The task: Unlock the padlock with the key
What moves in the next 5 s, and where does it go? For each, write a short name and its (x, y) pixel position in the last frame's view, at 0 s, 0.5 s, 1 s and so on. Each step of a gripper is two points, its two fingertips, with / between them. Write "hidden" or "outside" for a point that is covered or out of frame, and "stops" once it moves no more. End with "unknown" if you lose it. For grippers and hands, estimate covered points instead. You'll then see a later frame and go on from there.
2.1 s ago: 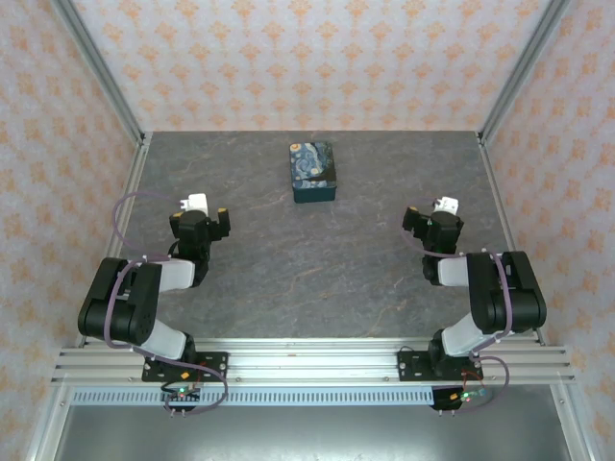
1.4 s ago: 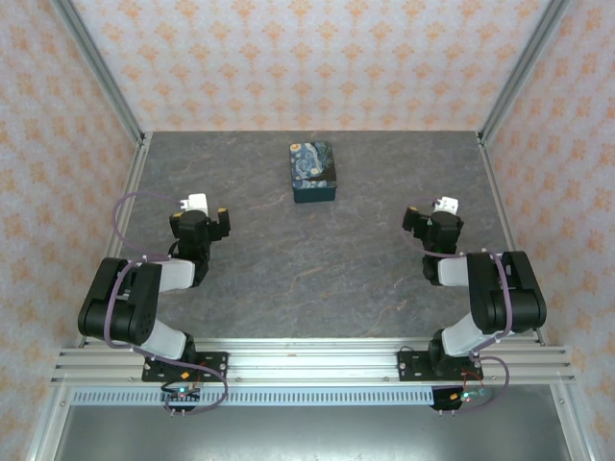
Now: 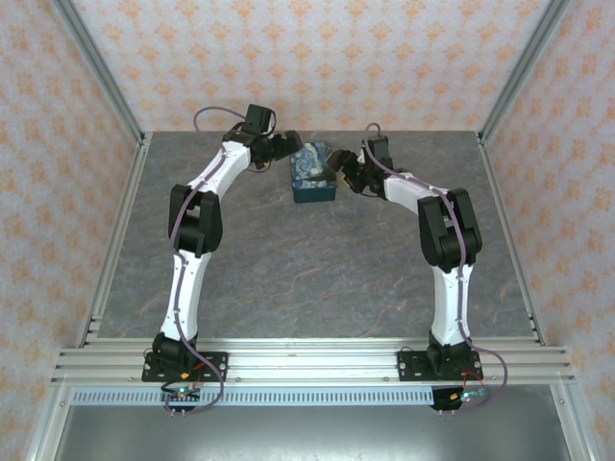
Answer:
blue Starry Night box: (313, 172) (311, 185) (308, 198) (307, 205) (307, 207) (307, 208) (310, 212) (316, 219) (318, 224) stops
small teal padlock: hidden hidden hidden hidden hidden hidden (316, 234) (317, 244) (319, 249) stops
robot's left gripper: (271, 159)/(296, 146) (288, 162)/(311, 147) (295, 172)/(319, 159) (289, 168)/(315, 155) (246, 196)/(274, 182) (268, 218)/(295, 205) (275, 209)/(301, 195) (285, 228)/(311, 215) (287, 232)/(314, 219) (287, 233)/(313, 221) (261, 195)/(290, 183)
robot's right gripper: (329, 162)/(343, 177) (319, 169)/(328, 178) (316, 200)/(322, 204) (324, 205)/(342, 217) (344, 161)/(361, 174) (329, 185)/(342, 196) (328, 201)/(340, 212) (337, 218)/(348, 230) (340, 218)/(350, 231) (341, 225)/(354, 242) (375, 200)/(393, 223)

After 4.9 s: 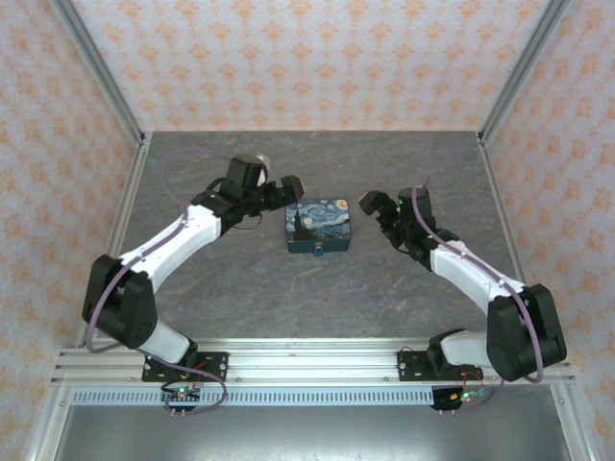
robot's left gripper: (270, 200)/(298, 189) (242, 206)/(270, 190) (243, 224)/(270, 207) (238, 225)/(264, 207) (238, 223)/(264, 205) (239, 220)/(265, 201) (237, 219)/(264, 201) (238, 220)/(265, 202) (246, 226)/(271, 208) (281, 239)/(301, 224) (306, 234)/(316, 227)
robot's right gripper: (365, 202)/(385, 224) (360, 228)/(375, 241) (342, 263)/(358, 267) (322, 279)/(339, 275) (318, 292)/(331, 281) (319, 300)/(329, 289) (325, 297)/(331, 290) (321, 290)/(321, 290) (329, 282)/(329, 282) (326, 252)/(326, 252) (321, 244)/(321, 244)

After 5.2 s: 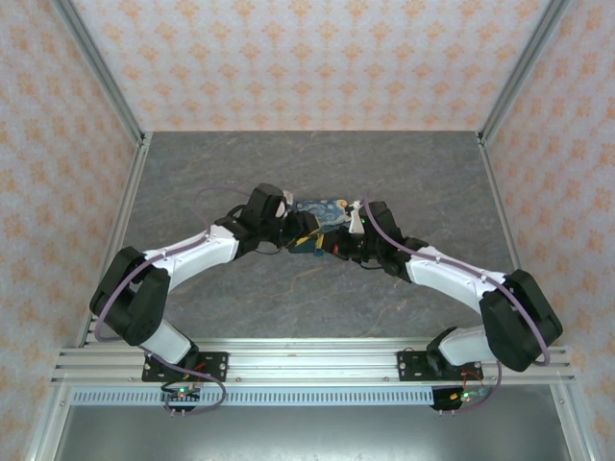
small silver key: (319, 237) (319, 237) (321, 238) (324, 233) (326, 223) (325, 219) (326, 222) (324, 229) (322, 233) stops
robot's left gripper: (310, 234)/(319, 227) (316, 235)/(322, 230) (322, 232)/(322, 232) (324, 224)/(324, 223) (328, 213)/(328, 213) (327, 212)/(327, 212) (326, 210)/(326, 210) (311, 211)/(324, 196) (318, 228)/(326, 217) (322, 231)/(325, 226) (324, 232)/(324, 232)
robot's right gripper: (320, 243)/(320, 243) (319, 242)/(319, 242) (320, 242)/(320, 242) (343, 227)/(349, 234) (341, 214)/(344, 220) (326, 218)/(328, 223) (327, 218)/(327, 218) (335, 227)/(335, 227) (327, 234)/(327, 234) stops

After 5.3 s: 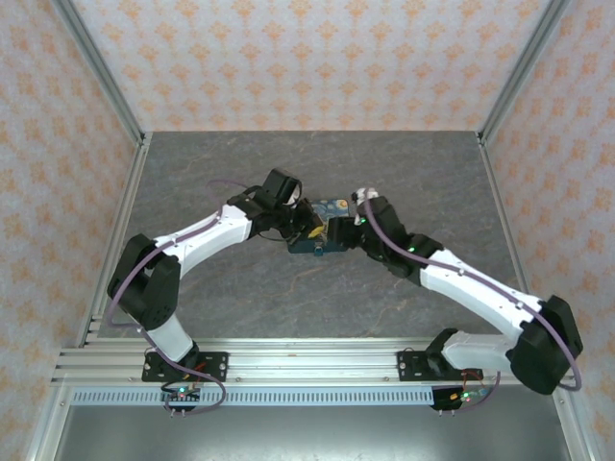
small silver key: (323, 233) (313, 204) (316, 185) stops
robot's left gripper: (321, 228)/(321, 228) (311, 194)/(311, 194) (313, 175)/(313, 175) stops
robot's right gripper: (332, 223)/(348, 222) (340, 199)/(348, 211) (333, 177)/(334, 188) (320, 176)/(320, 183) (318, 178)/(318, 182) (317, 181)/(318, 191) (329, 174)/(329, 182) (315, 176)/(316, 182) (317, 180)/(317, 184) stops

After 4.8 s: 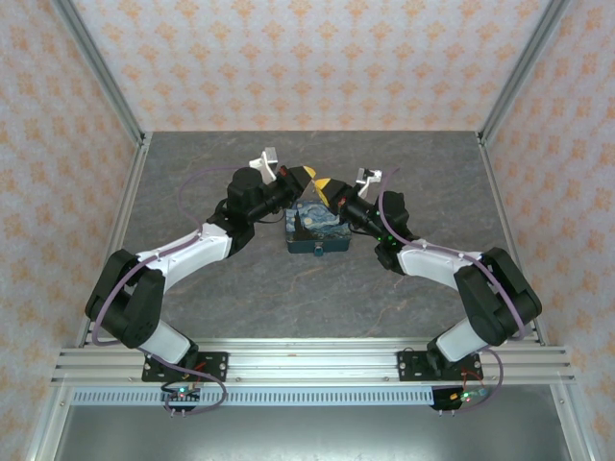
blue Starry Night box: (318, 226) (318, 226) (318, 226) (318, 226) (318, 226) (318, 226) (318, 225) (318, 222) (318, 217) (320, 215) (325, 214)
small silver key: (314, 182) (312, 185) (312, 185) (323, 192) (332, 204) (334, 206) (336, 212) (336, 211) (336, 205) (336, 207) (336, 210)
robot's left gripper: (313, 172)/(313, 172) (311, 176)/(311, 176) (311, 177)/(311, 177) (280, 189)/(296, 170) (286, 250)/(310, 240) (297, 257)/(317, 258) (300, 262)/(318, 265) (311, 250)/(328, 253) (309, 243)/(326, 247) (314, 243)/(330, 247) (319, 238)/(334, 237)
robot's right gripper: (317, 184)/(317, 184) (316, 186)/(316, 186) (317, 186)/(317, 186) (328, 194)/(328, 194) (337, 206)/(337, 206) (340, 208)/(340, 208) (341, 215)/(341, 215) (342, 214)/(342, 214) (340, 207)/(340, 207) stops

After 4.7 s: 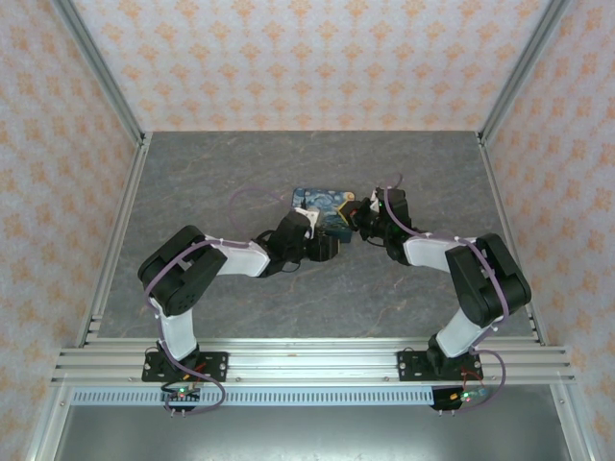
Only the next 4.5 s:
robot's left gripper: (321, 242)/(336, 244) (318, 240)/(332, 238) (313, 238)/(329, 240) (313, 238)/(330, 242) (320, 237)/(336, 240) (320, 235)/(337, 239) (330, 236)/(346, 238) (327, 233)/(341, 231) stops

